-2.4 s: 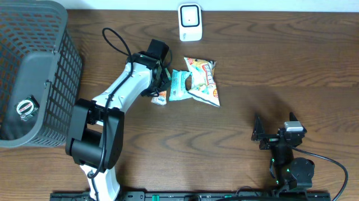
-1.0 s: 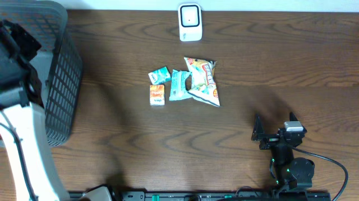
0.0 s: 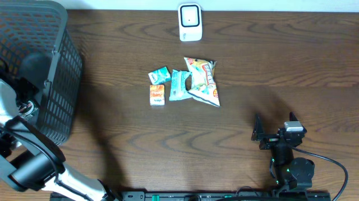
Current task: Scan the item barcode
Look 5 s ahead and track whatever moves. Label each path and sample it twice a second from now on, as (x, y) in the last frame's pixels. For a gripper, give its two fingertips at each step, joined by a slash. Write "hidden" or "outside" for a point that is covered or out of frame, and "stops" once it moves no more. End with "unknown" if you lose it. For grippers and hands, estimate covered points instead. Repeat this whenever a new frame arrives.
dark packet with round white label: (27, 107) (27, 107) (27, 107) hidden hidden (19, 28) hidden hidden (141, 83) (150, 83) (152, 83)
small teal tissue pack: (160, 75) (160, 75) (160, 75) (160, 75) (160, 75) (160, 75) (160, 75) (160, 75) (162, 75) (170, 73) (172, 73)
small orange tissue pack: (158, 95) (158, 95) (158, 95) (158, 95) (158, 95) (158, 95) (158, 95) (158, 95) (159, 95) (164, 95) (165, 95)
light blue wrapped packet: (179, 85) (179, 85) (179, 85) (179, 85) (179, 85) (179, 85) (179, 85) (179, 85) (181, 86) (186, 86) (187, 86)
robot's left gripper: (8, 114)/(30, 95) (19, 118)/(40, 100) (25, 113)/(41, 98) (29, 108)/(40, 97) (4, 69)/(16, 56) (81, 35)/(97, 29) (120, 61)/(136, 61) (127, 78)/(141, 78) (135, 84)/(149, 85) (140, 83)/(163, 83) (126, 72)/(154, 71)

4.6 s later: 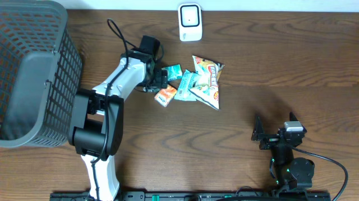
robot's left gripper: (138, 84)/(161, 84) (120, 69)/(150, 68) (88, 95)/(125, 94) (82, 119)/(119, 119) stops
robot's right gripper: (258, 114)/(289, 113) (258, 114)/(289, 113) (258, 114)/(289, 113) (258, 114)/(289, 113) (259, 114)/(290, 113) (247, 117)/(271, 110) (263, 129)/(284, 108) (266, 105)/(298, 88) (238, 78)/(263, 64) (227, 84)/(246, 77) (231, 87)/(252, 86)

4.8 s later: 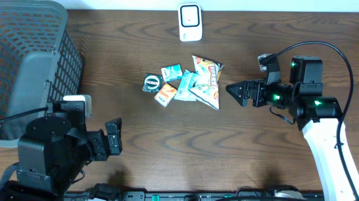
colorful snack bag: (207, 82) (207, 82) (207, 82) (207, 82) (209, 83) (214, 85) (211, 85) (213, 88) (217, 90) stops
robot's right gripper: (228, 87)/(248, 84) (230, 88)/(251, 88) (222, 83)/(240, 84) (219, 63)/(220, 63) (214, 77)/(214, 77) (252, 84)/(252, 84) (225, 70)/(225, 70) (220, 87)/(220, 87) (251, 76)/(252, 76) (241, 78)/(243, 78) (238, 81)/(242, 82)

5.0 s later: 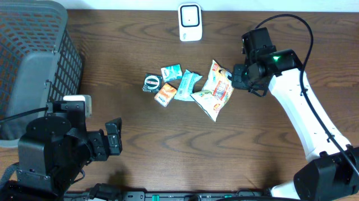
colorful snack bag: (217, 90) (217, 90) (217, 90) (219, 96) (227, 96) (237, 95) (245, 94) (245, 94) (245, 94) (244, 96) (243, 107)
robot's right gripper: (238, 81)/(242, 82) (222, 78)/(234, 80) (212, 76)/(224, 77) (214, 97)/(222, 98) (246, 89)/(256, 90) (237, 85)/(250, 86) (236, 89)/(250, 90) (234, 87)/(248, 89) (246, 91)/(246, 91) (242, 104)/(243, 104) (241, 125)/(242, 125)

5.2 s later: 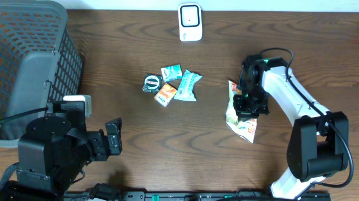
robot's right gripper: (240, 120)/(242, 120) (239, 105)/(244, 105) (241, 93)/(257, 93) (234, 86)/(262, 86) (256, 84)/(256, 84) (243, 122)/(243, 122) (238, 119)/(238, 119) (253, 100)/(253, 100) (239, 104)/(242, 104) (231, 89)/(234, 89) (242, 115)/(242, 115)

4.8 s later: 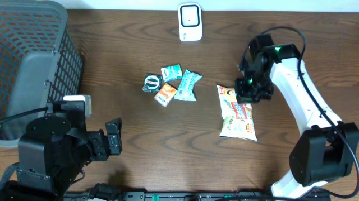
colorful snack bag: (237, 113) (237, 114) (237, 114) (236, 114) (234, 114) (234, 114) (234, 114) (234, 114) (232, 113) (230, 113) (223, 112)
robot's right gripper: (239, 102)/(239, 102) (239, 128)/(239, 128) (237, 107)/(237, 107) (241, 112)/(241, 112) (225, 110)/(225, 110) (229, 115)/(229, 115) (227, 122)/(227, 122) (245, 115)/(245, 115) (247, 114)/(249, 115) (233, 111)/(235, 111) (217, 112)/(217, 112)

